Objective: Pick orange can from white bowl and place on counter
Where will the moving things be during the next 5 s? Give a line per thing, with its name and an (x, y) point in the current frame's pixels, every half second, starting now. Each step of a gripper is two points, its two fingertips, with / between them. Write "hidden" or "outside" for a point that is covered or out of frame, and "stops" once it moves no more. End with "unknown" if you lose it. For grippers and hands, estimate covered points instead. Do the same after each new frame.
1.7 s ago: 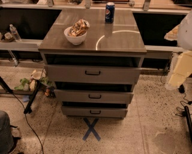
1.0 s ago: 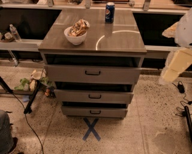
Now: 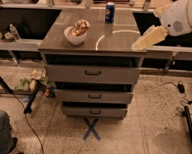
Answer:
robot gripper: (133, 48)/(154, 12) (122, 42)/(145, 14) (111, 36)/(136, 16) (99, 31)/(127, 18) (94, 28)/(122, 17) (89, 26)/(117, 21) (83, 26)/(111, 25) (76, 26)/(103, 27) (73, 25)/(97, 26) (70, 23)/(94, 24) (71, 20)/(91, 20)

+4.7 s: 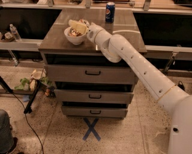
orange can: (79, 29) (79, 26) (79, 23) (80, 17) (84, 9) (92, 8) (102, 15) (113, 23) (114, 27) (113, 30) (112, 31)
robot gripper: (70, 23)/(92, 23) (72, 19)/(90, 18) (74, 15)/(87, 13) (76, 8)/(86, 6) (80, 0)/(90, 0) (86, 0)/(96, 0) (96, 7)/(105, 5) (106, 15)/(113, 11) (107, 19)/(115, 15) (106, 22)/(114, 18) (105, 24)/(113, 19)

